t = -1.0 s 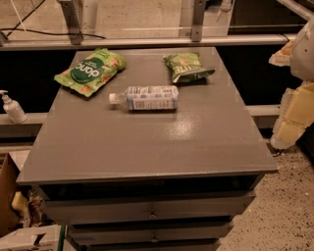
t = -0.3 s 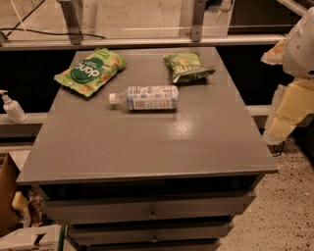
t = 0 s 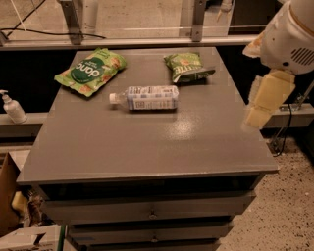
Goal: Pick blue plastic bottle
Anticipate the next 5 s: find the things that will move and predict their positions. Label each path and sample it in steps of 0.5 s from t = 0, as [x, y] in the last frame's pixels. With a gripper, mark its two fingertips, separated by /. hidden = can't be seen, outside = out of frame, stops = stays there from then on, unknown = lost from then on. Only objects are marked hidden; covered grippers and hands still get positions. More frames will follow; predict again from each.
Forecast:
clear plastic bottle with blue label: [146, 98] [146, 98] [146, 98] [146, 98] [146, 98] [146, 98] [146, 98] [146, 98] [146, 101] [146, 95] [144, 83]
robot gripper: [249, 129]/[244, 52] [213, 119]/[215, 51] [188, 120]/[194, 57] [170, 120]/[178, 64] [158, 119]/[166, 68] [150, 119]/[158, 72] [149, 120]/[157, 76] [148, 121]/[155, 80] [150, 115]/[154, 92] [151, 107]/[155, 85] [150, 95]/[154, 74]

